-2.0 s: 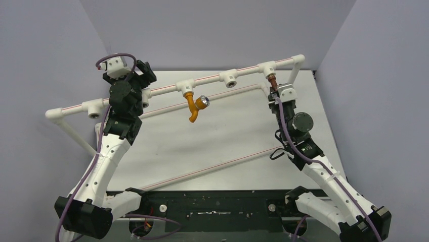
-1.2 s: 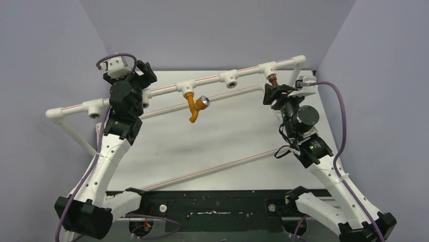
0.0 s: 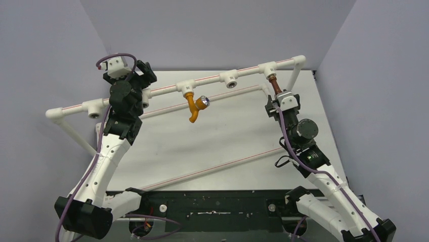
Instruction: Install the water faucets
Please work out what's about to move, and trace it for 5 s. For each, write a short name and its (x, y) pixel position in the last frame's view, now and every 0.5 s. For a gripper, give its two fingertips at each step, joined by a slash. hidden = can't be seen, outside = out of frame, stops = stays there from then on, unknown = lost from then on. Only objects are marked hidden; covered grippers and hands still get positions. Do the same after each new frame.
robot's right gripper: (272, 93)/(283, 89) (276, 90)/(281, 89) (275, 90)/(278, 91) (277, 91)/(277, 93) (278, 90)/(276, 93) (283, 88)/(277, 99) (289, 91)/(288, 105) (286, 99)/(303, 104) (285, 107)/(308, 97) (280, 108)/(296, 93) (276, 98)/(290, 84)

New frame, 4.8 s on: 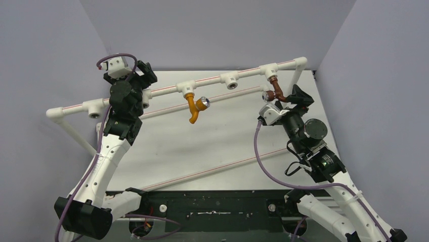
robot's right gripper: (278, 99)/(293, 85) (277, 92)/(286, 84) (278, 91)/(282, 89) (275, 91)/(282, 90) (275, 90)/(281, 92) (278, 89)/(278, 94) (279, 89)/(278, 94) (279, 90)/(277, 105) (287, 98)/(295, 109) (280, 95)/(292, 103) (275, 92)/(283, 100)

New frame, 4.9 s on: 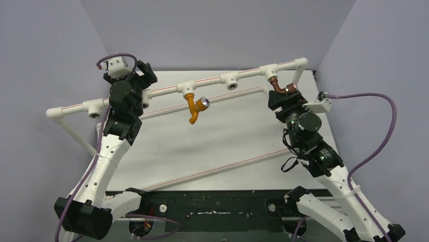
robot's right gripper: (273, 91)/(283, 100) (277, 91)/(277, 92) (275, 89)/(274, 91) (276, 87)/(272, 92) (278, 93)/(272, 106) (283, 99)/(294, 106) (275, 105)/(297, 97) (270, 109)/(289, 91) (279, 101)/(288, 86) (283, 91)/(285, 87) (280, 92)/(283, 90)

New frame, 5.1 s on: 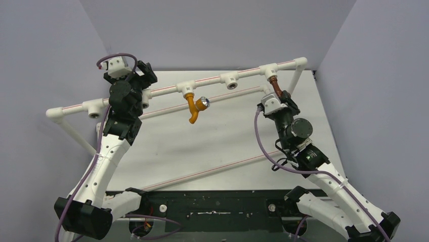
robot's right gripper: (278, 93)/(283, 91) (275, 93)/(280, 93) (274, 92)/(277, 94) (273, 89)/(273, 92) (274, 83)/(274, 95) (287, 93)/(292, 105) (283, 95)/(305, 94) (279, 112)/(296, 95) (284, 104)/(291, 89) (279, 94)/(280, 84) (280, 91)/(281, 89)

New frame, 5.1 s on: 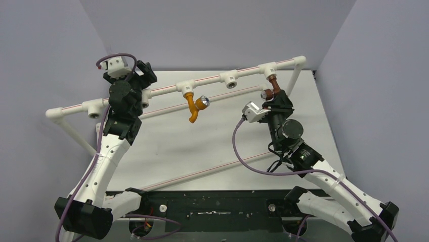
robot's right gripper: (278, 92)/(280, 90) (277, 92)/(282, 91) (278, 88)/(283, 90) (280, 88)/(280, 91) (281, 86)/(281, 93) (281, 87)/(284, 99) (276, 86)/(277, 92) (276, 87)/(275, 89) (277, 84)/(272, 91) (279, 91)/(279, 103) (282, 99)/(296, 106)

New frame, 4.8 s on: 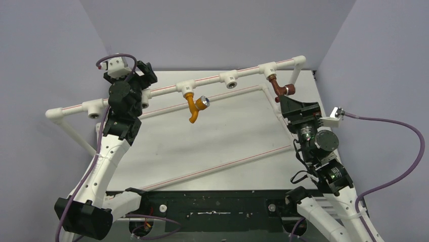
robot's right gripper: (282, 96)/(287, 107) (283, 98)/(306, 98) (268, 107)/(288, 89) (269, 103)/(277, 87) (277, 91)/(284, 81) (280, 87)/(283, 85) (276, 87)/(281, 87) (273, 87)/(278, 88) (272, 85)/(273, 88) (273, 84)/(272, 87) (277, 83)/(274, 94)

